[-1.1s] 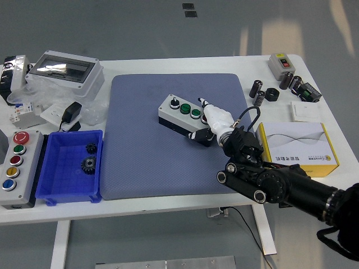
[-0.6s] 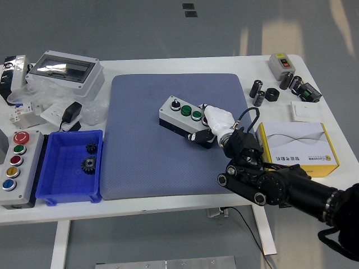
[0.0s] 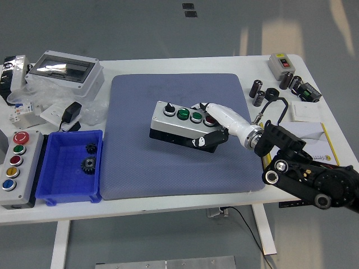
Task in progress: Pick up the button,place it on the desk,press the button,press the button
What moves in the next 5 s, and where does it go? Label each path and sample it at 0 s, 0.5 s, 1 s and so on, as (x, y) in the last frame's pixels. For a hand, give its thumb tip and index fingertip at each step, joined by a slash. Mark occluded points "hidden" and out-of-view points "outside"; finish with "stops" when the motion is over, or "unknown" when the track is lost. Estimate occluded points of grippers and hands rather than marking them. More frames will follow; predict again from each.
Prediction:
grey push-button control box: (186, 127) (190, 146) (196, 147) (204, 142) (203, 136) stops
white and black robot hand: (189, 143)/(191, 108) (198, 160)/(191, 126) (200, 161)/(200, 127) (203, 152)/(197, 119) (205, 145)/(199, 118) (201, 144)/(191, 117) (197, 145)/(187, 115) (191, 132)/(183, 102) (179, 132)/(173, 102) (173, 139)/(169, 106) (169, 145)/(168, 109)

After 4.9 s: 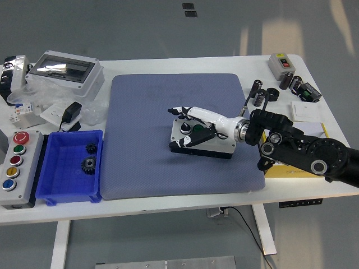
white and black robot hand: (169, 145)/(168, 110) (169, 142)/(168, 105) (229, 136)/(234, 108) (246, 132)/(243, 110) (236, 133)/(224, 124) (233, 142)/(222, 133) (221, 140)/(208, 131) (232, 110)/(225, 95) (257, 91)/(263, 66) (295, 92)/(296, 68) (301, 92)/(298, 73)

